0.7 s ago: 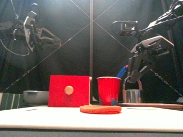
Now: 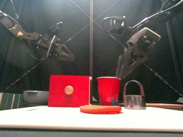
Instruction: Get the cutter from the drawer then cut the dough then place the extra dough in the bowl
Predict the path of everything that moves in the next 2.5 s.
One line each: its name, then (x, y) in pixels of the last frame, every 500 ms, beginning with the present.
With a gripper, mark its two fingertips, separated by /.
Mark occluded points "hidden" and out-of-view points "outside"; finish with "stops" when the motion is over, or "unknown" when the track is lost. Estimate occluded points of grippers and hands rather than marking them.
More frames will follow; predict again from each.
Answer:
robot's left gripper: (72, 62)/(75, 59) (76, 80)/(78, 80) (77, 84)/(79, 84) (80, 84)/(81, 85) stops
robot's right gripper: (115, 65)/(110, 70) (89, 72)/(89, 72) (66, 87)/(66, 87) (61, 91)/(62, 91) (71, 94)/(71, 94) (66, 91)/(67, 91)

